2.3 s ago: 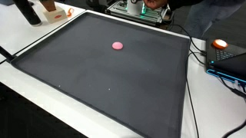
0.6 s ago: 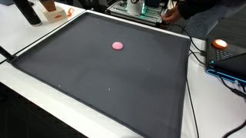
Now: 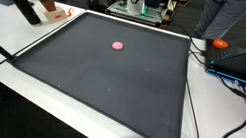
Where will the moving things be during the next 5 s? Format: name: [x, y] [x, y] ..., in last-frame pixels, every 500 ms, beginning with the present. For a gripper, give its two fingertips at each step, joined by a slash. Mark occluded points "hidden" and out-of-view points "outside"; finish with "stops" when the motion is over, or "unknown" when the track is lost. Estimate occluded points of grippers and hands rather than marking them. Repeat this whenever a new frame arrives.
white dough scraper: hidden hidden hidden hidden hidden [138, 19] [136, 28] [134, 35] [130, 39] [123, 41] [115, 42]
gripper: outside outside outside outside [143, 4]/[144, 5] [138, 17]/[139, 17] [137, 26]/[138, 26] [133, 31]/[133, 31] [129, 35]/[130, 36] [123, 36]/[124, 36] [116, 38]/[117, 39]

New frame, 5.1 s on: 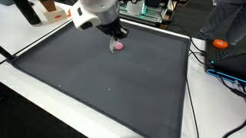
white dough scraper: [114, 42] [109, 36] [109, 31] [109, 27] [110, 23] [112, 23] [115, 23] [117, 22] [119, 20] [121, 15] [123, 10]
gripper: [115, 39]/[116, 39] [109, 36]/[109, 37] [108, 30]/[108, 30] [109, 26]/[109, 26] [111, 25]/[111, 25] [113, 25]/[113, 25] [115, 24]/[115, 24] [117, 24]/[118, 24] [119, 23]/[119, 23] [119, 20]/[119, 20] [121, 13]/[122, 13]

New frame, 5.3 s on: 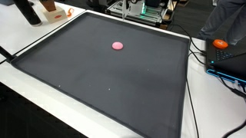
white dough scraper: [125, 8] [126, 5] [127, 2] [128, 0] [125, 8] [120, 22] [118, 31] [117, 34] [116, 38] [114, 41] [114, 43]
gripper: [126, 8]/[127, 8] outside outside outside [125, 9]/[126, 9] [120, 23]/[121, 23] [117, 33]/[118, 33] [117, 36]/[117, 36] [116, 38]/[116, 38] [115, 41]/[116, 41] [115, 44]/[115, 44]

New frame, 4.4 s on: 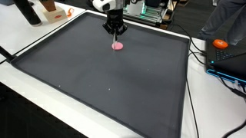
white dough scraper: [115, 40] [114, 43] [114, 43] [113, 43] [114, 40] [114, 36] [115, 33] [119, 31] [122, 27] [126, 22] [132, 22]
gripper: [115, 40]/[116, 40] [115, 43]/[116, 43] [115, 44]/[115, 44] [114, 43]/[115, 43] [114, 40]/[115, 40] [114, 35]/[114, 35] [115, 34]/[115, 34] [119, 33]/[120, 33] [121, 27]/[121, 27] [125, 22]/[126, 22] [132, 21]/[133, 21]

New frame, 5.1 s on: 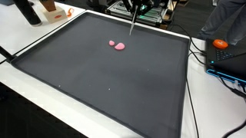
white dough scraper: [133, 22] [137, 31] [135, 36] [134, 41] [131, 44] [126, 44] [120, 43] [111, 38] [103, 33] [100, 30] [99, 29]
gripper: [133, 22]/[134, 22] [136, 29]/[137, 30] [135, 35]/[136, 35] [133, 39]/[133, 39] [130, 42]/[131, 42] [126, 42]/[126, 42] [122, 41]/[122, 42] [111, 37]/[112, 37] [103, 33]/[103, 33] [100, 31]/[100, 31] [101, 30]/[101, 30]

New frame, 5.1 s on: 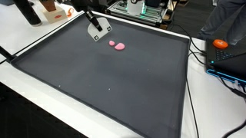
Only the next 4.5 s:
white dough scraper: [100, 29] [100, 29] [100, 28] [101, 28] [102, 29] [105, 27] [108, 26] [111, 24] [113, 18] [117, 6]
gripper: [101, 30]/[101, 30] [101, 30]/[101, 30] [101, 30]/[101, 30] [102, 30]/[102, 30] [103, 30]/[103, 30] [105, 29]/[105, 30] [107, 28]/[107, 28] [111, 25]/[112, 25] [114, 19]/[114, 19] [118, 6]/[119, 6]

